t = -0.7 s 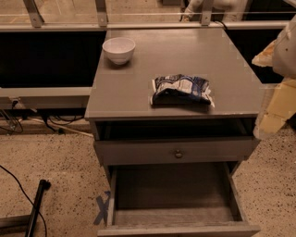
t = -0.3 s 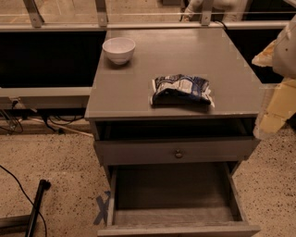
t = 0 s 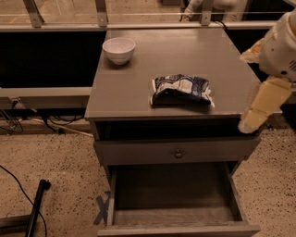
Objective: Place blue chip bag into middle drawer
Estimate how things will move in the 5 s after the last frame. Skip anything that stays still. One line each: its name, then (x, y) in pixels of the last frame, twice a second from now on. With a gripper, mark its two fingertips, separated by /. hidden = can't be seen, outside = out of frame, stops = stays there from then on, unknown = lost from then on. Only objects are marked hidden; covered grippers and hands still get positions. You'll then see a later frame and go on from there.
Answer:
blue chip bag: (182, 91) (182, 91) (182, 91) (182, 92) (184, 93) (195, 100) (196, 125) (187, 175) (186, 205) (188, 200) (189, 184)
robot gripper with yellow fingers: (240, 57)/(244, 130) (206, 66)/(207, 121) (171, 75)/(170, 112) (169, 86)/(167, 101) (172, 88)/(170, 93) (185, 89)/(185, 94) (187, 119)/(188, 126) (183, 162)/(183, 169) (182, 181)/(181, 188) (184, 180)/(183, 186) (188, 166)/(187, 172)

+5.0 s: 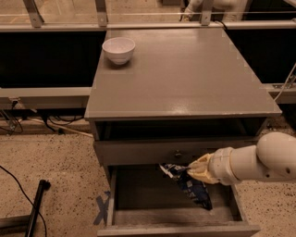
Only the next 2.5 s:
blue chip bag: (189, 184) (187, 183) (185, 187) (182, 193) (178, 197) (174, 201)
robot gripper with yellow fingers: (188, 166)/(187, 172) (188, 168)/(187, 173) (186, 174)/(187, 179) (185, 178)/(185, 185) (184, 175)/(183, 189) (183, 171)/(180, 192)

